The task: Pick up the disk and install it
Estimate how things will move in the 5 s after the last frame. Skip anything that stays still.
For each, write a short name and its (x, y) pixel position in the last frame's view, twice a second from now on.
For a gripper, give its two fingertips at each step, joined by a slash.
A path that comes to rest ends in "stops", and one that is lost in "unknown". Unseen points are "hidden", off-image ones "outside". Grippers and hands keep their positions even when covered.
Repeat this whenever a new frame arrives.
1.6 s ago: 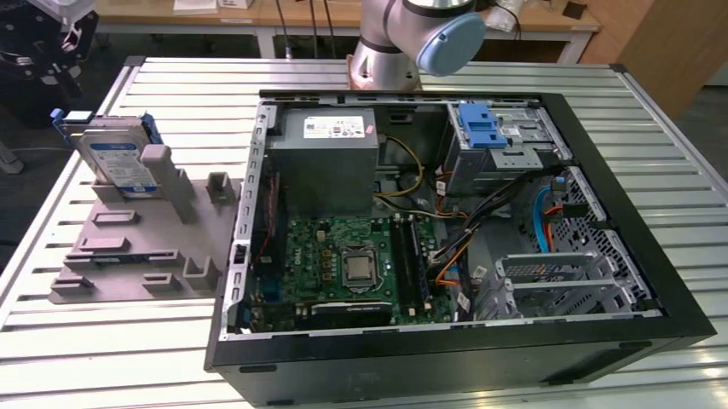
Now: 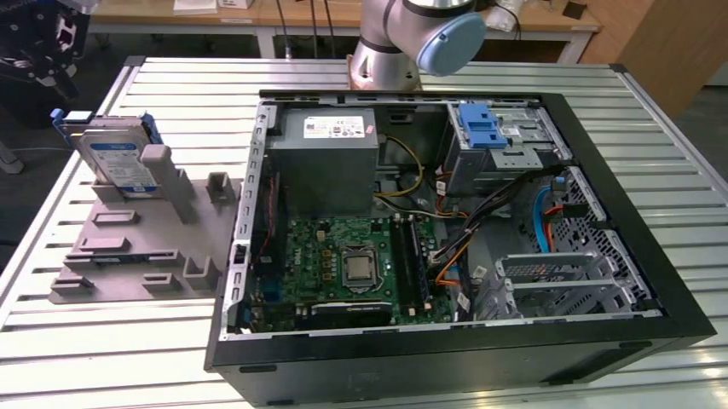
gripper: (74, 96)/(74, 96) (73, 96)/(73, 97) (74, 97)/(74, 98) (74, 100)/(74, 100) (76, 100)/(72, 104) (83, 96)/(66, 112) (88, 94)/(67, 117) (93, 94)/(70, 120) (91, 96)/(71, 122) (88, 98)/(69, 125) (90, 103)/(71, 129)

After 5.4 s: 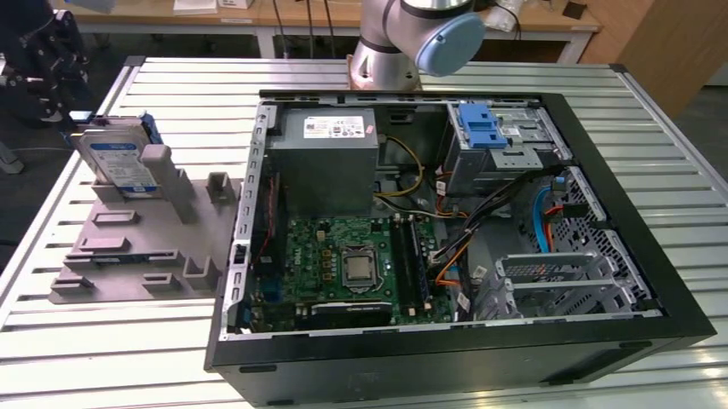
gripper: (89, 105)/(73, 131) (89, 107)/(73, 134) (89, 109)/(73, 136) (90, 111)/(74, 137) (92, 114)/(76, 140) (92, 119)/(80, 141) (92, 123)/(82, 140) (92, 123)/(82, 140) (92, 121)/(80, 142) stops

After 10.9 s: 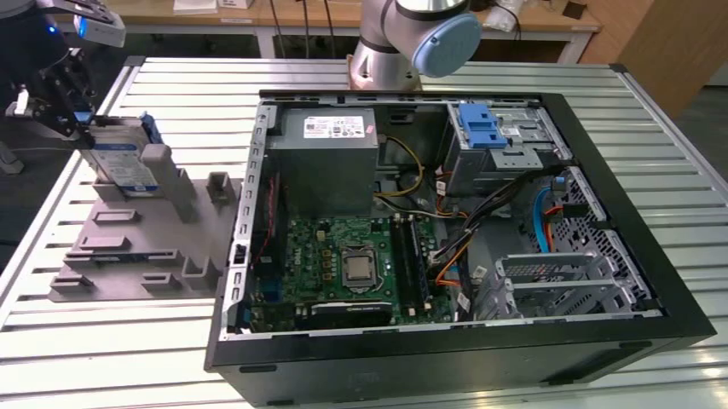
hard drive in blue caddy: (117, 155) (117, 155) (116, 152) (116, 149) (115, 148) (115, 148) (115, 147) (114, 147) (113, 145) stops
gripper: (97, 133)/(87, 149) (96, 134)/(88, 148) (94, 131)/(86, 145) (92, 128)/(84, 142) (91, 126)/(83, 140) (91, 126)/(83, 140) (91, 126)/(83, 140) (90, 125)/(82, 139) (89, 123)/(81, 137) stops

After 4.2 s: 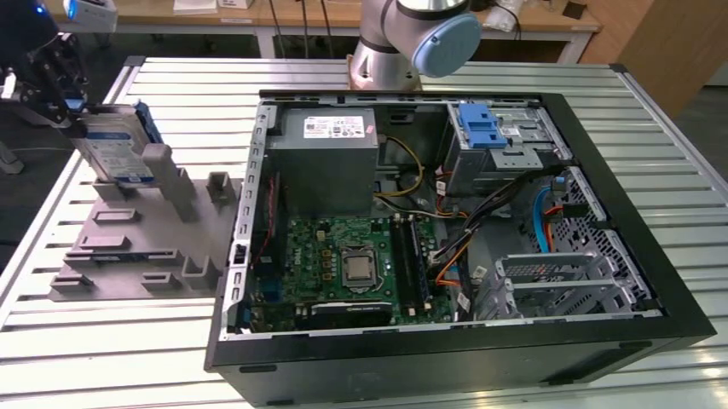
gripper: (89, 123)/(80, 136) (87, 120)/(79, 134) (86, 118)/(77, 132) (85, 116)/(76, 130) (84, 115)/(75, 129) (83, 114)/(74, 128) stops

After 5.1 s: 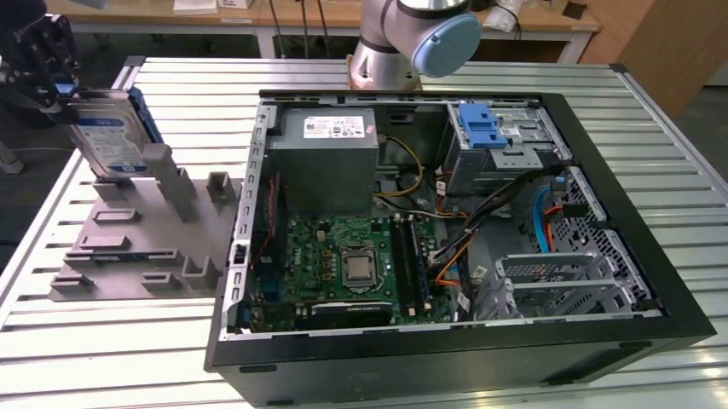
hard drive in blue caddy: (107, 132) (107, 131) (106, 129) (106, 128) (105, 128) (105, 126) (104, 125) (103, 122) (100, 117) (98, 113) (96, 108)
gripper: (81, 109)/(72, 123) (80, 109)/(72, 122) (80, 108)/(71, 122) (80, 106)/(71, 120) (79, 105)/(70, 119) (78, 103)/(68, 117) (77, 102)/(68, 116) (76, 101)/(67, 115) (74, 98)/(65, 112) (70, 91)/(60, 105) (65, 84)/(55, 98)

